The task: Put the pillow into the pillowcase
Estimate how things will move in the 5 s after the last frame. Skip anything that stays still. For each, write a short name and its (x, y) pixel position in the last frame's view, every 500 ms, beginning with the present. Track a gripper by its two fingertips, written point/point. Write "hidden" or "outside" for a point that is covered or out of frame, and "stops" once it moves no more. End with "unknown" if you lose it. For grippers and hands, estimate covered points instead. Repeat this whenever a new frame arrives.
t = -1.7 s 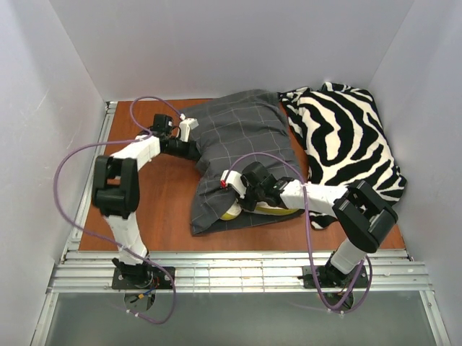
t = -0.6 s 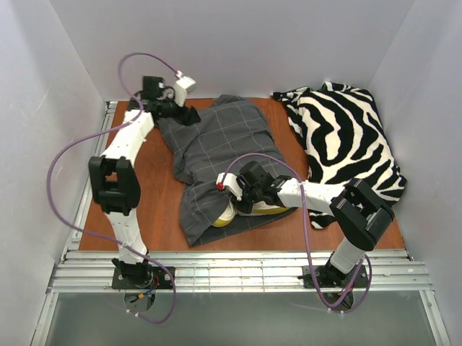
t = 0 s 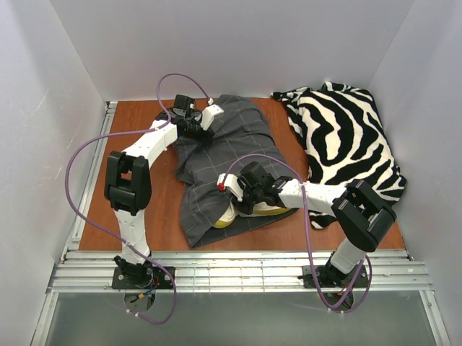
grey checked pillowcase: (227, 170) (228, 170) (228, 171) (228, 171) (227, 170) (223, 164) (216, 160) (216, 158) (215, 156) (215, 152) (215, 149)
white and yellow pillow: (232, 172) (232, 175) (231, 178) (231, 180) (229, 180) (225, 173) (219, 168) (219, 165) (218, 162) (216, 156) (214, 150)
left gripper: (206, 143)/(211, 141) (223, 145)/(228, 142) (240, 146)/(245, 143) (255, 147)/(260, 144) (251, 151)/(257, 147) (223, 182)/(233, 179) (234, 225)/(242, 222) (243, 216)/(246, 213) (240, 211)/(244, 207) (229, 198)/(235, 194) (217, 185)/(225, 181)
right gripper: (238, 210)/(245, 214) (255, 207)/(261, 211) (272, 203)/(277, 208) (285, 200)/(289, 206) (281, 199)/(284, 203) (275, 191)/(277, 195) (269, 195)/(272, 198) (275, 200)/(277, 204) (278, 188)/(281, 193) (271, 190)/(278, 195) (263, 191)/(274, 197)

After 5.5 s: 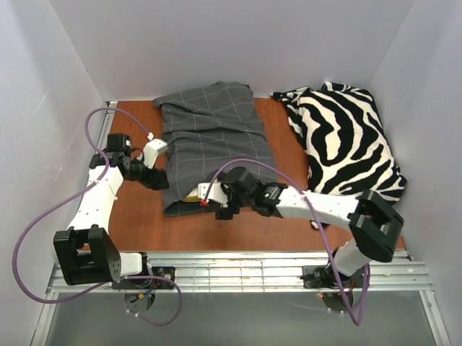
grey checked pillowcase: (214, 149) (215, 149) (209, 144) (208, 143) (210, 148) (213, 156) (222, 170) (232, 184) (228, 187) (227, 189) (223, 176)
white and yellow pillow: (214, 150) (215, 149) hidden hidden hidden (212, 158) (218, 171) (225, 184) hidden hidden hidden
left gripper: (165, 190)/(169, 183) (167, 213)/(171, 207) (162, 189)/(166, 183) (160, 175)/(164, 170) (158, 181)/(161, 177) (156, 179)/(159, 175) (161, 162)/(163, 157) (165, 145)/(168, 140) (141, 148)/(142, 143) (135, 150)/(133, 143) (142, 160)/(142, 154)
right gripper: (216, 218)/(227, 219) (205, 210)/(210, 213) (195, 186)/(200, 190) (195, 182)/(199, 187) (213, 185)/(219, 189) (233, 170)/(239, 173) (249, 151)/(254, 154) (265, 132)/(270, 135) (268, 134)/(273, 137) (269, 140)/(275, 144) (251, 144)/(257, 147)

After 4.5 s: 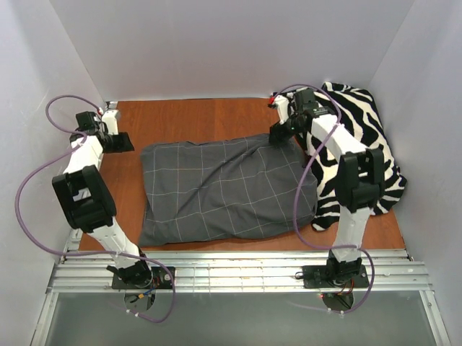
grey checked pillowcase: (227, 189) (223, 175) (219, 161) (225, 159) (223, 155) (223, 154) (224, 157) (224, 153) (221, 155) stops
left gripper: (134, 150)/(132, 143) (143, 161)/(143, 155) (144, 162)/(145, 157) (148, 168)/(150, 161) (173, 200)/(177, 195) (174, 199)/(180, 194) (156, 168)/(161, 163) (159, 147)/(161, 142) (156, 142)/(157, 136) (154, 137)/(153, 131) (147, 132)/(146, 127)
right gripper: (269, 141)/(275, 144) (250, 144)/(256, 147) (237, 151)/(243, 155) (263, 159)/(270, 164) (278, 177)/(282, 182) (289, 167)/(293, 172) (297, 134)/(301, 139) (277, 128)/(282, 133) (265, 145)/(270, 149) (253, 162)/(258, 166) (254, 163)/(259, 166)

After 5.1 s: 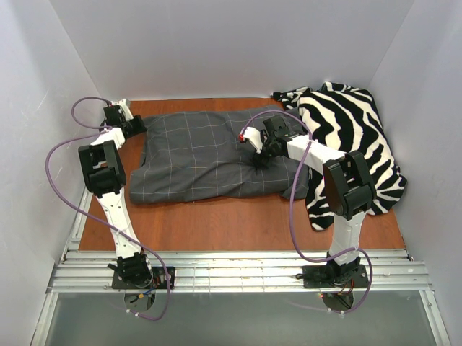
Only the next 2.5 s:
grey checked pillowcase: (218, 156) (215, 152) (218, 154) (217, 151) (215, 146) (215, 142)
left gripper: (146, 131)/(145, 127) (134, 105)/(134, 100) (141, 119)/(143, 113) (148, 148)/(152, 143) (146, 166)/(148, 161) (145, 173)/(148, 167)
right gripper: (254, 163)/(259, 167) (254, 163)/(259, 167) (263, 159)/(273, 167) (267, 169)/(275, 177) (269, 176)/(278, 184) (293, 183)/(302, 191)

